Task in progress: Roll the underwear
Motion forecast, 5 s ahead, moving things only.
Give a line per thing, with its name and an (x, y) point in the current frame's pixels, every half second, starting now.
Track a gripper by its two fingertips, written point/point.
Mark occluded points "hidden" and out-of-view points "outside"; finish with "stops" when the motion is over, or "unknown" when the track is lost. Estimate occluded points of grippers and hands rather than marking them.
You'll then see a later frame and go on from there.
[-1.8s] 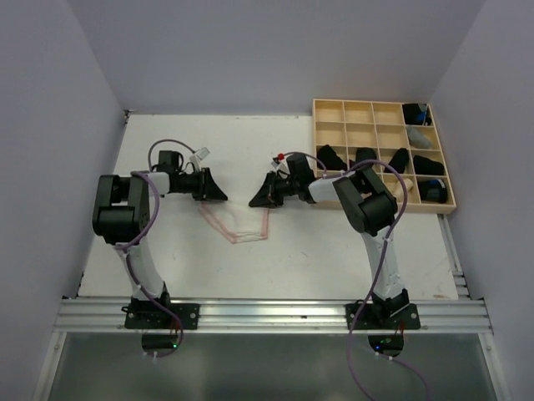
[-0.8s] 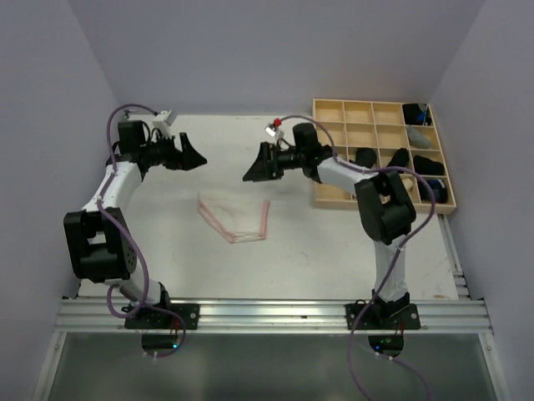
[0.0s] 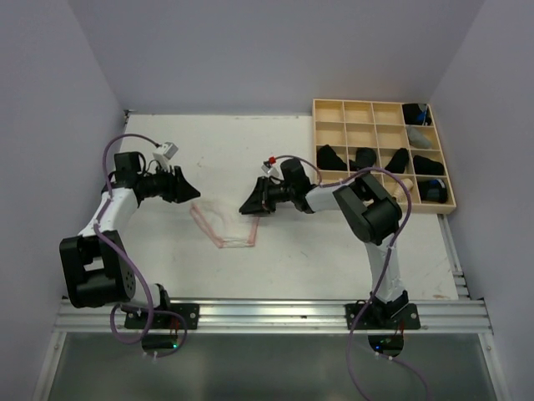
white underwear with pink trim: (227, 221) (227, 221) (227, 221) (227, 221) (227, 221) (227, 226) (228, 228) (229, 226) (229, 226) (229, 226) (230, 232)
robot's left gripper: (193, 190)/(200, 193) (194, 192)/(201, 195) (205, 206)/(210, 216) (228, 229)/(226, 242) (226, 240)/(224, 251) (225, 246)/(225, 246) (226, 251)/(226, 251) (234, 234)/(234, 234) (234, 229)/(234, 229) (234, 231)/(234, 231) (231, 237)/(230, 238)
robot's right gripper: (239, 211)/(241, 213) (227, 223)/(228, 224) (225, 223)/(228, 225) (220, 201)/(222, 202) (225, 215)/(227, 215) (229, 221)/(231, 221) (224, 209)/(227, 208) (230, 226)/(234, 226) (231, 223)/(234, 223) (232, 209)/(235, 208) (242, 234)/(245, 233)

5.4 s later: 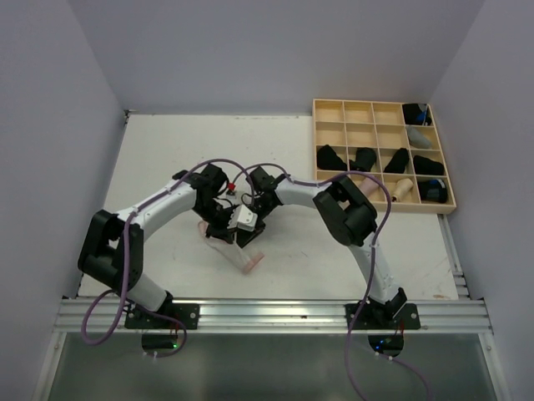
robot's left gripper: (234, 241)/(234, 242) (236, 242)/(236, 242) (237, 238)/(237, 239) (241, 232)/(241, 233) (242, 239)/(242, 239) (244, 238)/(244, 238) (249, 237)/(249, 238) (251, 236)/(251, 237) (254, 233)/(254, 233) stops
robot's right gripper: (237, 247)/(240, 246) (235, 226)/(238, 225) (240, 236)/(242, 236) (240, 236)/(242, 236) (239, 233)/(241, 232) (239, 233)/(241, 233) (238, 234)/(240, 233) (238, 228)/(242, 228) (265, 218)/(267, 219) (260, 232)/(262, 232) (261, 239)/(262, 240)

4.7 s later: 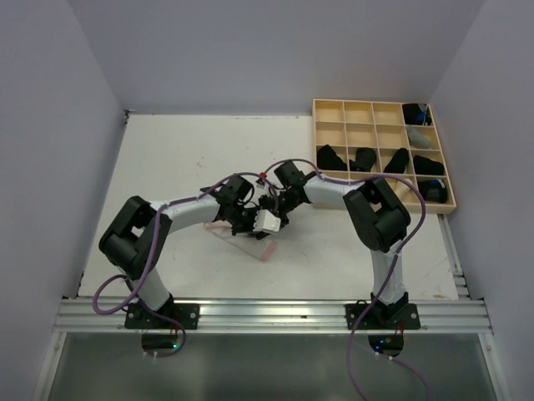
white underwear with pink trim: (242, 238) (239, 238) (238, 238) (238, 237) (239, 234) (239, 232) (239, 230) (239, 228) (241, 228) (240, 226) (238, 219)
robot's left gripper: (255, 232)/(254, 232) (245, 221)/(245, 228) (236, 224)/(236, 227) (232, 232)/(232, 232) (232, 232)/(232, 232) (231, 230)/(232, 230) (231, 229)/(231, 229) (227, 210)/(228, 211) (225, 233)/(226, 233) (226, 228)/(227, 228) (216, 193)/(218, 197)
robot's right gripper: (257, 237)/(259, 237) (260, 238)/(261, 238) (258, 237)/(259, 237) (257, 235)/(257, 235) (250, 223)/(253, 223) (232, 240)/(234, 240) (244, 242)/(246, 242) (241, 238)/(244, 239) (251, 232)/(254, 232) (255, 241)/(258, 242) (251, 208)/(255, 208)

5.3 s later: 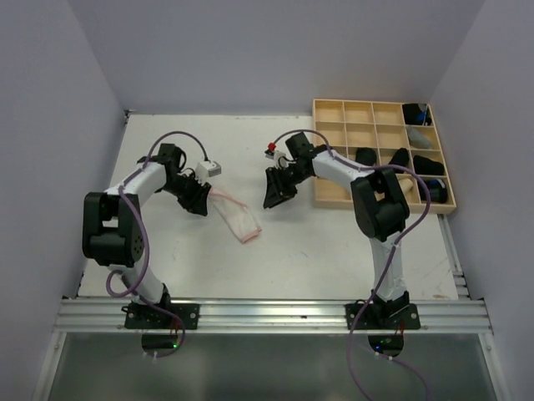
robot's left gripper: (204, 209)/(207, 213) (207, 192)/(211, 196) (215, 187)/(220, 191) (206, 183)/(212, 189) (205, 189)/(210, 196) (216, 207)/(219, 216) (230, 233)/(230, 246) (232, 238)/(232, 251) (238, 241)/(238, 243) (237, 248)/(237, 249) (240, 250)/(240, 250)
robot's right gripper: (264, 207)/(269, 207) (257, 227)/(260, 226) (247, 243)/(251, 242) (232, 200)/(233, 201) (234, 219)/(235, 219) (235, 220)/(237, 221) (231, 223)/(233, 223) (234, 229)/(236, 229) (235, 224)/(240, 226) (274, 199)/(281, 193) (264, 252)/(263, 232)

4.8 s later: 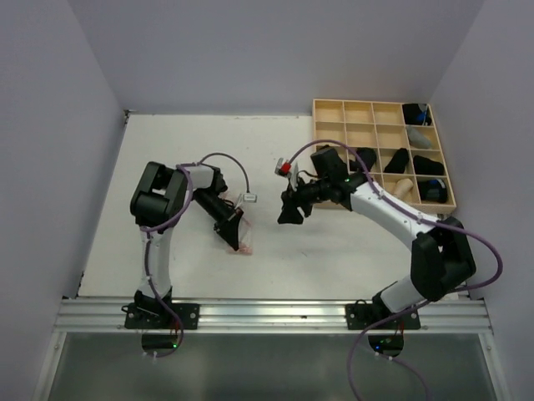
white underwear with pink trim: (238, 224) (238, 225) (237, 226) (236, 230) (234, 236) (233, 232) (233, 230) (234, 230) (235, 231) (237, 237) (238, 237)
robot's left gripper: (238, 248)/(238, 248) (240, 250)/(240, 250) (239, 251)/(240, 251) (239, 254)/(239, 254) (227, 221)/(229, 225) (200, 208)/(204, 217) (226, 244)/(224, 256) (230, 246)/(228, 254) (225, 260)/(225, 260) (232, 262)/(232, 262) (232, 260)/(232, 260)
robot's right gripper: (277, 222)/(281, 210) (258, 264)/(255, 242) (248, 258)/(246, 242) (243, 256)/(242, 252) (241, 264)/(241, 263) (237, 254)/(237, 253) (236, 252)/(236, 252) (236, 251)/(236, 251) (236, 221)/(240, 219) (269, 204)/(270, 199) (249, 262)/(246, 249)

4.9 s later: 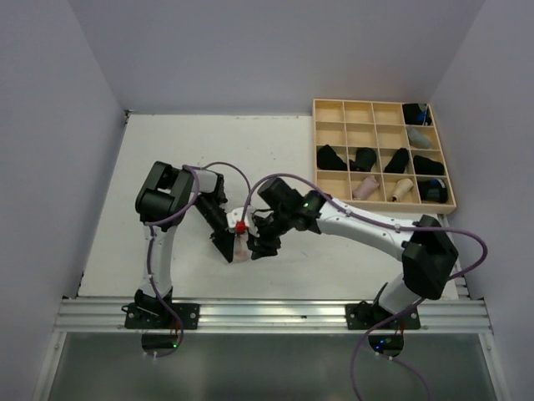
robot's left gripper: (232, 260)/(232, 260) (232, 260)/(232, 260) (231, 259)/(231, 260) (191, 178)/(201, 196) (209, 211)/(215, 238) (226, 244)/(225, 265) (230, 252)/(230, 256) (234, 251)/(234, 251) (240, 248)/(240, 249) (236, 263)/(236, 263) (235, 264)/(235, 264)
robot's right gripper: (253, 257)/(250, 244) (243, 267)/(238, 253) (236, 259)/(236, 259) (236, 259)/(235, 259) (235, 257)/(235, 257) (234, 254)/(234, 254) (234, 254)/(234, 254) (238, 242)/(241, 241) (278, 199)/(281, 192) (252, 255)/(249, 238) (241, 273)/(236, 256)

